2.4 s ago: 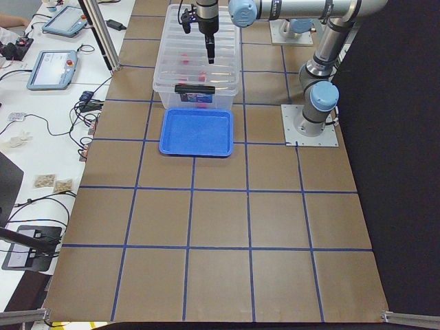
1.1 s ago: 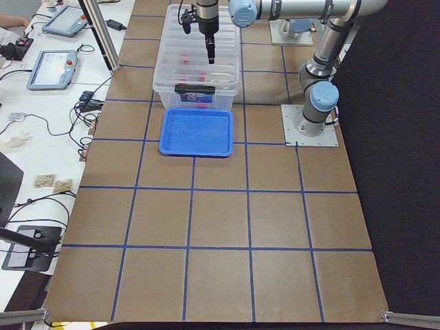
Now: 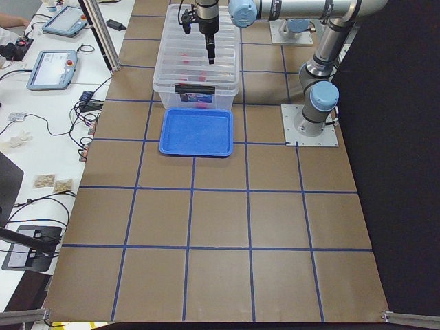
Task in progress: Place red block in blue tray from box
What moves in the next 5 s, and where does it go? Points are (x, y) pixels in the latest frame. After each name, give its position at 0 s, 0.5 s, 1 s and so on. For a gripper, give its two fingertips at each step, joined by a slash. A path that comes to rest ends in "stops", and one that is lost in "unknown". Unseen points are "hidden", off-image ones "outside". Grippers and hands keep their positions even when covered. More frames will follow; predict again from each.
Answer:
clear ribbed plastic lid: (199, 43) (200, 36) (201, 29) (201, 22) (203, 16) stops
robot's left gripper: (212, 64)/(210, 51) (212, 64)/(211, 51) (212, 64)/(210, 51) (211, 64)/(210, 51) (211, 65)/(210, 51) (209, 66)/(208, 52) (201, 69)/(201, 55) (203, 75)/(204, 62) (200, 79)/(201, 66) (200, 85)/(202, 72) (202, 92)/(204, 79)
robot's right gripper: (201, 11)/(202, 1) (201, 6)/outside (202, 0)/outside outside outside outside outside outside outside outside outside

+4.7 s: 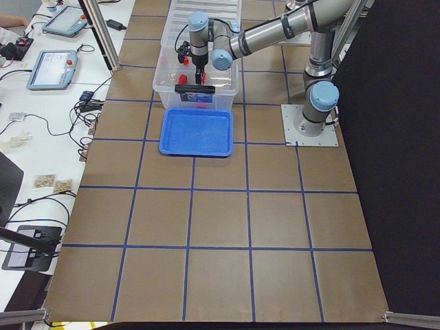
red block: hidden hidden hidden hidden hidden hidden hidden (182, 60) (181, 78) (183, 95) (186, 110)
robot's left gripper: (201, 89)/(204, 76) (203, 93)/(205, 82) (203, 96)/(204, 85) (203, 99)/(205, 88) (203, 99)/(205, 91) (200, 95)/(201, 91) (195, 83)/(196, 79) (191, 66)/(191, 62) (189, 82)/(188, 78) (195, 110)/(195, 105) (198, 126)/(199, 122)

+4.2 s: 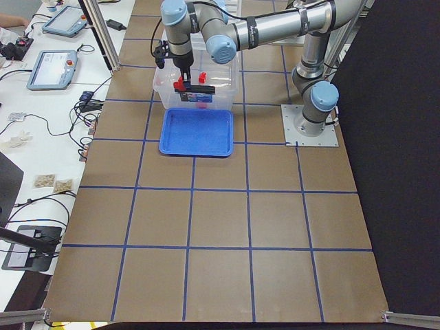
red block: (180, 85) (184, 100) (188, 115) (192, 130) (193, 133) (194, 134) stops
robot's left gripper: (189, 91)/(189, 86) (197, 116)/(197, 111) (199, 129)/(199, 125) (199, 135)/(200, 131) (200, 138)/(200, 133) (200, 140)/(200, 131) (195, 135)/(195, 118) (192, 106)/(192, 89) (199, 73)/(199, 58) (206, 68)/(207, 54) (207, 68)/(209, 53)

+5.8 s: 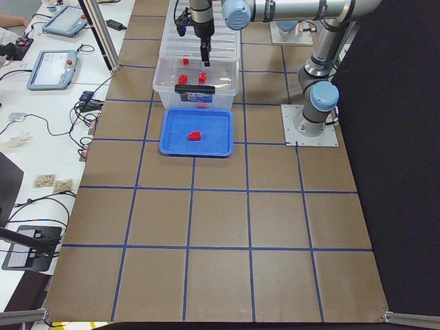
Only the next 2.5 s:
clear ribbed plastic lid: (202, 21) (201, 29) (200, 38) (199, 43) stops
robot's right gripper: outside outside (201, 3)/outside (201, 6)/outside (197, 3)/outside outside

